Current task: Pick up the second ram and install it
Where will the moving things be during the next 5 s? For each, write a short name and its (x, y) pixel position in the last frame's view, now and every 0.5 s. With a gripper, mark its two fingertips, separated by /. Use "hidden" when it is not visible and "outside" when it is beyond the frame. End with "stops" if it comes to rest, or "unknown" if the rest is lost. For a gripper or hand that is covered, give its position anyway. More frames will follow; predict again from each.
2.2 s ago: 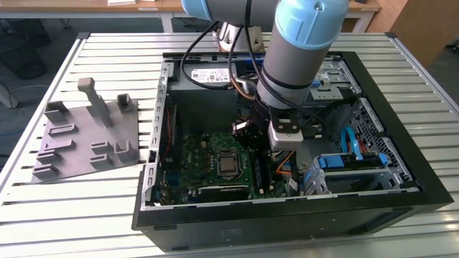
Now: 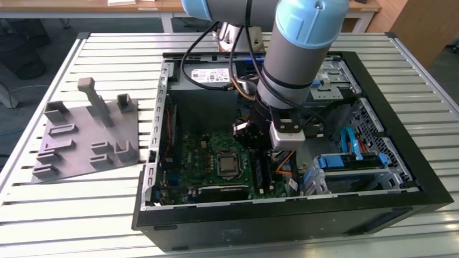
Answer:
gripper: (256, 158)/(257, 158) (256, 158)/(257, 158) (256, 158)/(258, 158) (256, 158)/(258, 158) (256, 159)/(258, 159) (256, 159)/(258, 160) (256, 160)/(258, 160) (256, 160)/(258, 160) (255, 157)/(260, 158) (257, 152)/(261, 152) (260, 148)/(260, 148)

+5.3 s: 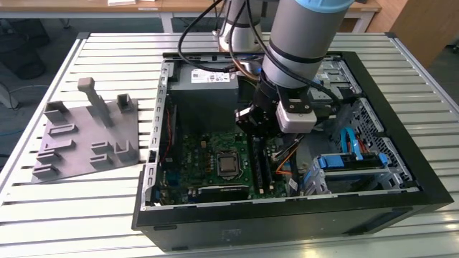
gripper: (260, 148)/(260, 148) (265, 148)/(265, 148) (266, 148)/(266, 148) (259, 145)/(259, 145) (257, 145)/(257, 145) (257, 145)/(257, 145) (257, 145)/(257, 145) (257, 144)/(257, 144) (256, 141)/(257, 141) (255, 138)/(255, 138) (254, 136)/(254, 136)

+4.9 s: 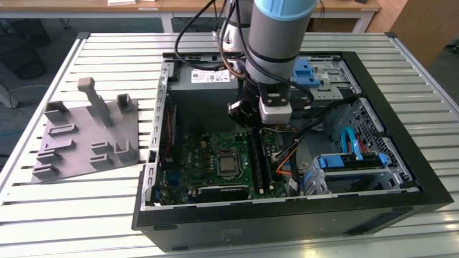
gripper: (254, 136)/(254, 136) (254, 137)/(254, 137) (254, 138)/(254, 138) (254, 138)/(254, 138) (254, 136)/(254, 136) (255, 137)/(255, 137) (256, 146)/(256, 146) (258, 155)/(258, 155) (259, 164)/(259, 164) (260, 170)/(260, 170) (260, 175)/(260, 175)

